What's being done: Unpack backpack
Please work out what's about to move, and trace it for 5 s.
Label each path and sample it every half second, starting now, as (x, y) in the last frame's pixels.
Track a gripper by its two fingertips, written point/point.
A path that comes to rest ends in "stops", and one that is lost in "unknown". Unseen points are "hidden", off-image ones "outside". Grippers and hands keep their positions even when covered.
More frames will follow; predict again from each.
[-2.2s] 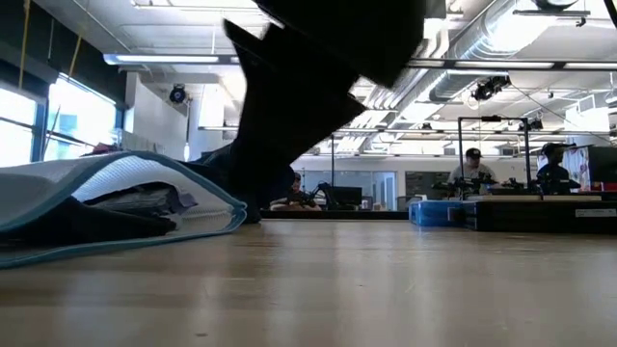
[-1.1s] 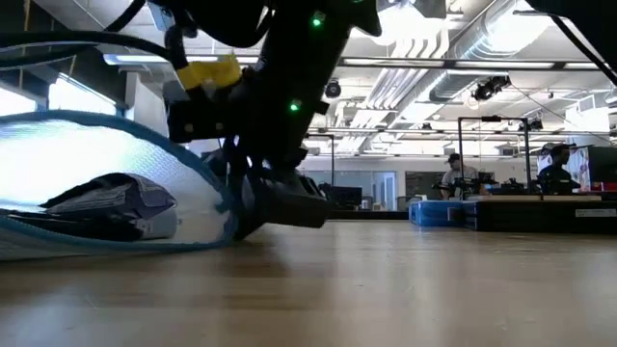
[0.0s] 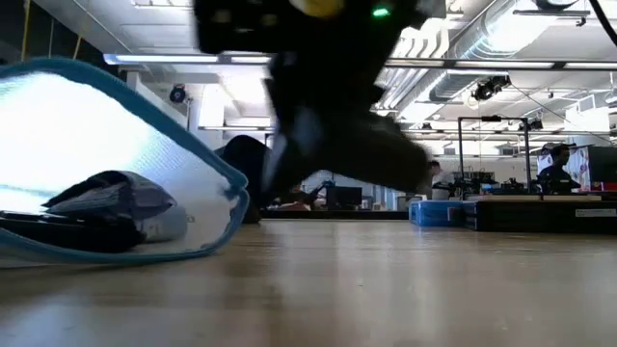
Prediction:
white mesh pouch with blue zipper: (87, 173) (92, 177) (94, 178) (94, 179) (90, 179) (87, 178) (121, 137) (175, 96) (206, 96) (240, 99) (252, 101)
small dark backpack: (183, 185) (183, 185) (183, 185) (183, 185) (183, 185) (183, 185) hidden hidden hidden (169, 188) (169, 188)
robot's left gripper: outside outside outside outside outside outside outside outside outside outside (26, 36)/outside
robot's right gripper: (271, 195)/(271, 195) (367, 195)/(367, 195) (304, 193)/(303, 191) (273, 229)/(247, 179) (257, 226)/(234, 186) (244, 205)/(242, 202) (299, 40)/(299, 40) outside outside outside outside

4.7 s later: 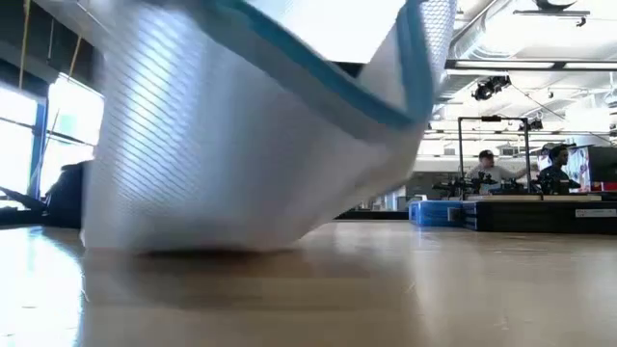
white mesh pouch with blue zipper: (260, 101) (246, 101) (260, 111) (280, 125) (244, 111) (237, 104) (251, 106) (251, 106) (251, 108) (251, 113) (251, 118)
robot's left gripper: outside (55, 47)/outside (223, 57)/(194, 70) (280, 91)/(283, 89) outside outside outside outside outside outside outside
robot's right gripper: outside outside outside outside (441, 39)/(441, 39) (455, 51)/(449, 55) outside outside outside outside outside

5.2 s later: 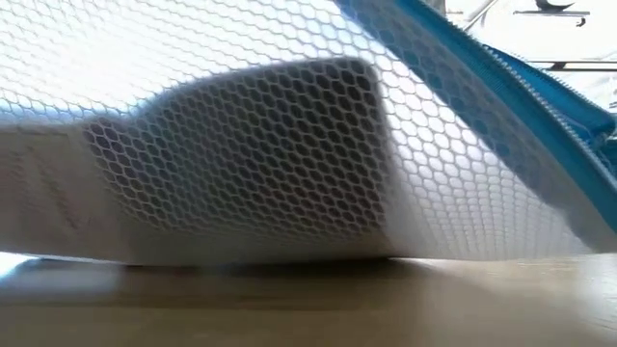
white mesh pouch with blue zipper: (251, 120) (251, 114) (251, 107) (253, 102) (270, 111) (283, 138) (298, 158) (318, 154) (299, 169) (280, 183) (260, 198)
robot's left gripper: outside outside outside outside outside outside (64, 53)/(64, 53) (66, 52)/(66, 52) (47, 96)/(47, 96) (62, 89)/(62, 89) outside
robot's right gripper: outside outside outside outside outside outside (469, 46)/(469, 46) outside outside (573, 155)/(573, 155) (604, 138)/(603, 133)

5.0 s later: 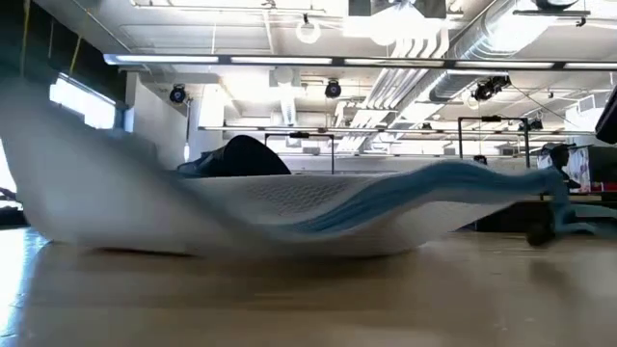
white mesh pouch with blue zipper: (260, 198) (260, 209) (260, 211) (260, 212) (259, 213) (255, 215) (252, 217) (251, 218) (251, 218) (251, 218) (251, 200)
small dark backpack: (169, 188) (169, 188) (169, 188) (170, 188) (182, 186) (206, 180) (231, 174) (251, 179) (265, 191) (265, 191) hidden
robot's left gripper: outside (181, 61)/(178, 66) (135, 151)/(126, 155) (117, 186)/(108, 190) (238, 163)/(238, 163) (277, 72)/(273, 63) (229, 127)/(220, 120) (302, 135)/(308, 135) (213, 73)/(193, 57) outside outside
robot's right gripper: (604, 138)/(603, 133) (578, 131)/(577, 121) (556, 129)/(553, 120) (555, 131)/(548, 122) (537, 135)/(533, 125) (539, 125)/(533, 114) (534, 123)/(528, 113) (528, 122)/(523, 112) (575, 126)/(515, 95) (434, 236)/(412, 192) (402, 211)/(402, 210)

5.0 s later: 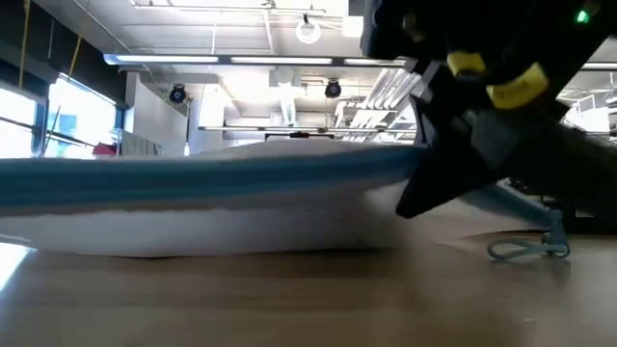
white mesh pouch with blue zipper: (251, 200) (278, 192) (327, 133) (300, 70) (246, 46) (209, 54) (176, 83) (157, 98) (139, 113) (118, 107) (108, 115)
small dark backpack: hidden hidden hidden (258, 195) (250, 195) (241, 195) (232, 195) (210, 196) (188, 196) (154, 197) (145, 197)
robot's left gripper: outside (55, 162)/outside (114, 17)/(112, 19) outside outside outside (247, 7)/(247, 7) (249, 39)/(249, 39) (227, 29)/(227, 29) (214, 8)/(214, 8) (194, 32)/(194, 32)
robot's right gripper: (402, 211)/(402, 210) (410, 188)/(410, 188) (483, 102)/(483, 102) outside (313, 63)/(313, 63) (272, 71)/(272, 71) (277, 144)/(277, 144) (268, 147)/(268, 147) (248, 168)/(248, 168) (208, 156)/(208, 156) (212, 173)/(213, 173)

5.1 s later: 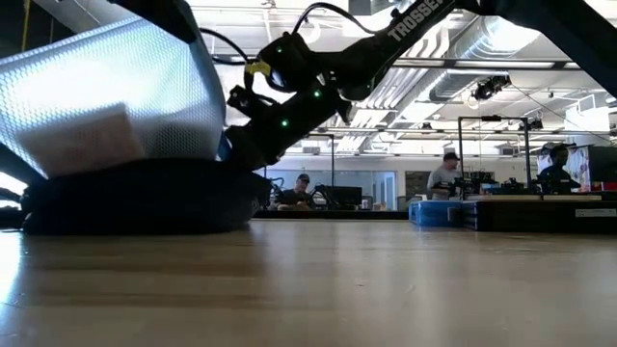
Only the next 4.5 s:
white mesh pouch with blue zipper: (106, 118) (107, 120) (108, 123) (145, 125) (183, 120) (238, 103) (257, 96) (251, 96) (246, 96) (234, 96)
small dark backpack: (145, 198) (145, 198) (145, 199) (214, 212) (270, 233) (335, 247) (350, 249) (332, 242) (313, 236) (308, 234)
robot's left gripper: (193, 32)/(193, 32) (182, 35)/(182, 35) (184, 40)/(184, 40) (205, 23)/(205, 23) (291, 12)/(291, 12) outside (187, 28)/(182, 33) (204, 142)/(198, 148) (212, 91)/(204, 94) (254, 52)/(238, 55)
robot's right gripper: (213, 177)/(216, 177) (254, 164)/(250, 160) (209, 184)/(210, 178) (302, 253)/(302, 252) (457, 304)/(457, 304) (615, 282)/(541, 264) outside/(560, 71) (515, 176)/(477, 147) (407, 170)/(406, 168) (403, 163)/(403, 163)

